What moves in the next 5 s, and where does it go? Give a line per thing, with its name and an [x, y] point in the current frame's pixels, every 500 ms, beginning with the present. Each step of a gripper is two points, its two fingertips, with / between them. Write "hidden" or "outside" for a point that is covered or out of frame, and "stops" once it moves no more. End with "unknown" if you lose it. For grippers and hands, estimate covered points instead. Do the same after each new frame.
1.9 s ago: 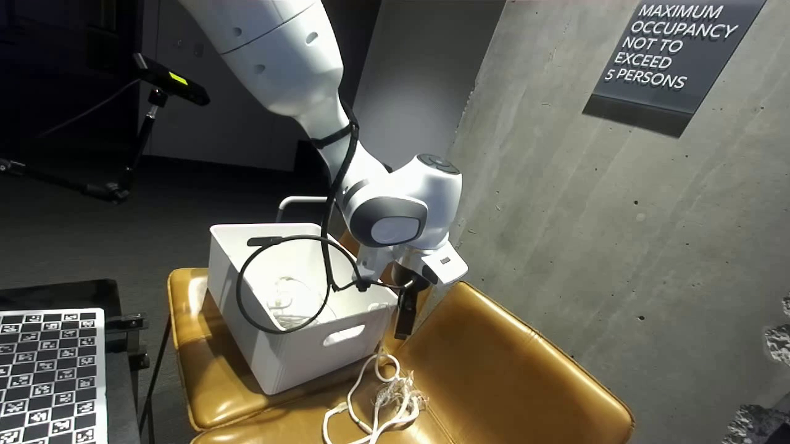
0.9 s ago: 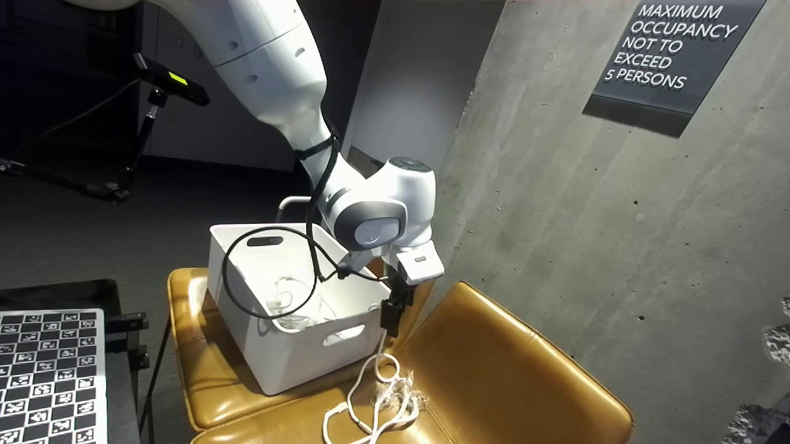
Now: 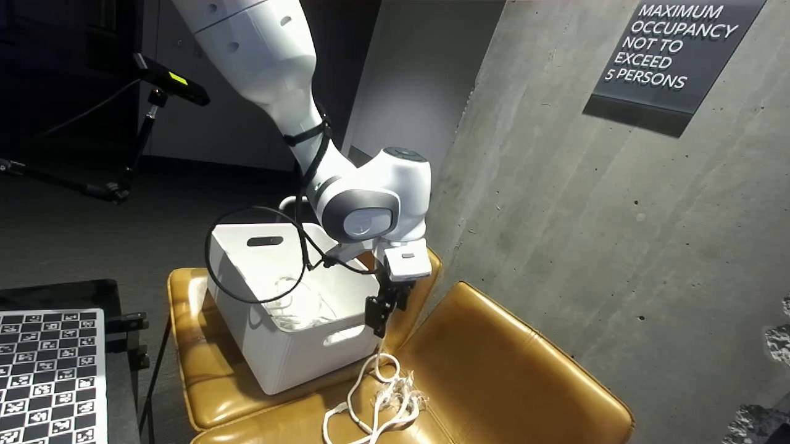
white cable: [369, 388] [369, 388] [369, 388] [369, 388] [369, 388] [367, 390] [365, 392] [363, 393] [362, 392] [362, 371] [360, 318]
gripper: [380, 334]/[400, 309] [373, 342]/[393, 317] [372, 354]/[388, 334] [377, 352]/[382, 346] [377, 358]/[391, 338] [373, 368]/[393, 340] [368, 378]/[386, 353] [368, 379]/[376, 368] [371, 374]/[372, 373] [379, 352]/[380, 350] [375, 304]/[375, 303]

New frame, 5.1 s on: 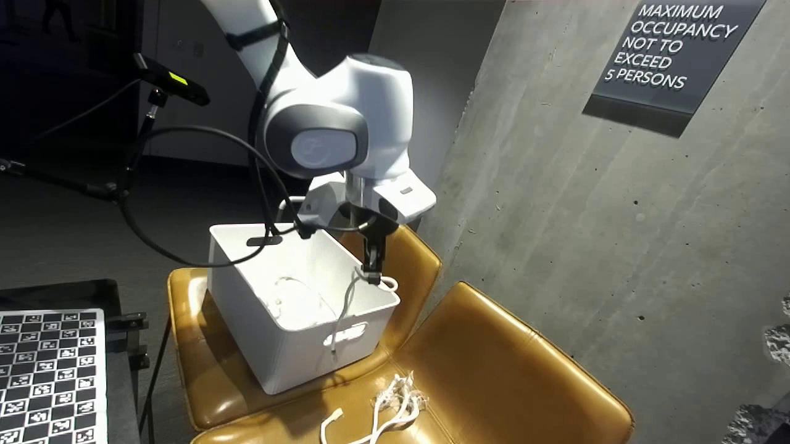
white cable: [359, 303] [349, 218] [336, 231] [300, 302] [300, 308] stops
gripper: [374, 283]/[374, 281] [373, 177]/[373, 176] [355, 205]/[355, 204] [350, 239]/[349, 221] [375, 308]/[371, 263] [401, 379]/[389, 330] [416, 417]/[397, 371] [428, 435]/[405, 391] outside/[399, 411] outside/[397, 416] outside/[404, 421]

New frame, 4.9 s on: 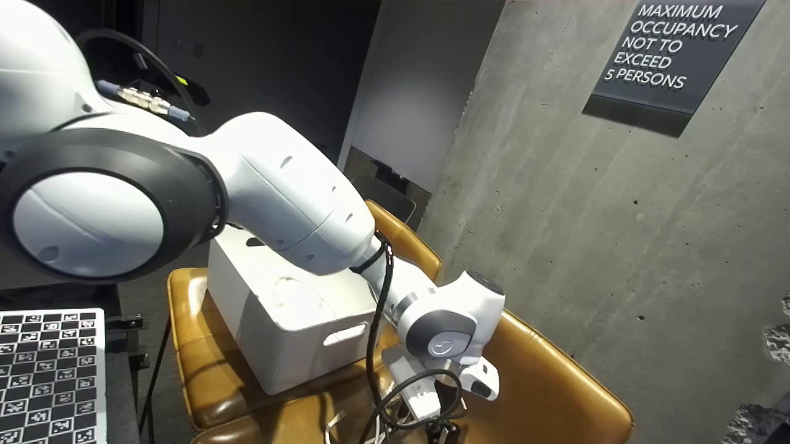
long white rope: [377, 422] [378, 423] [378, 423] [378, 423] [378, 423] [378, 423] [380, 426] [395, 428] [449, 403] [455, 365] [452, 326]
gripper: outside/[402, 419] outside/[414, 433] outside/[420, 443] outside/[419, 429] outside/[409, 431] outside outside outside [493, 362]/[492, 361] [521, 287]/[519, 286] [506, 229]/[505, 229]

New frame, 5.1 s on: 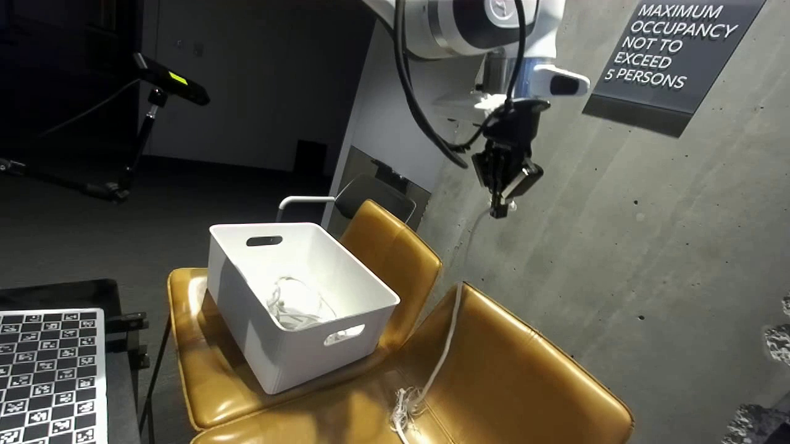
long white rope: [452, 321] [412, 269] [372, 217] [353, 226] [317, 238] [291, 299] stops
gripper: [500, 216]/[498, 216] [439, 126]/[438, 125] [389, 94]/[389, 94] [367, 111]/[366, 111] [347, 158]/[345, 157] [358, 235]/[345, 226] [401, 322]/[372, 289] [428, 394]/[398, 347] outside/[402, 397] outside outside

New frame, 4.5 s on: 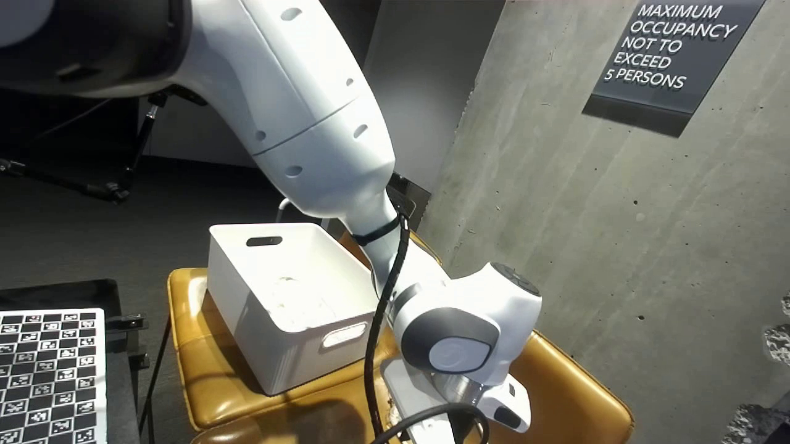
short frayed white rope: [397, 419] hidden hidden hidden hidden hidden hidden [433, 375] [413, 302] [358, 272] [302, 264]
gripper: outside/[405, 443] outside outside outside outside outside outside [463, 380]/[459, 376] [437, 293]/[434, 290] [364, 244]/[362, 241] [306, 251]/[304, 249]

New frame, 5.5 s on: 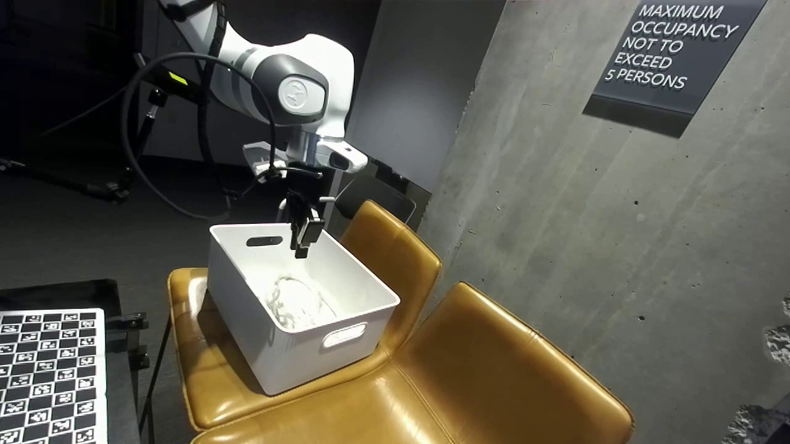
gripper: [301, 257]/[296, 250] [303, 272]/[292, 250] [308, 301]/[296, 269] [284, 321]/[277, 281] stops

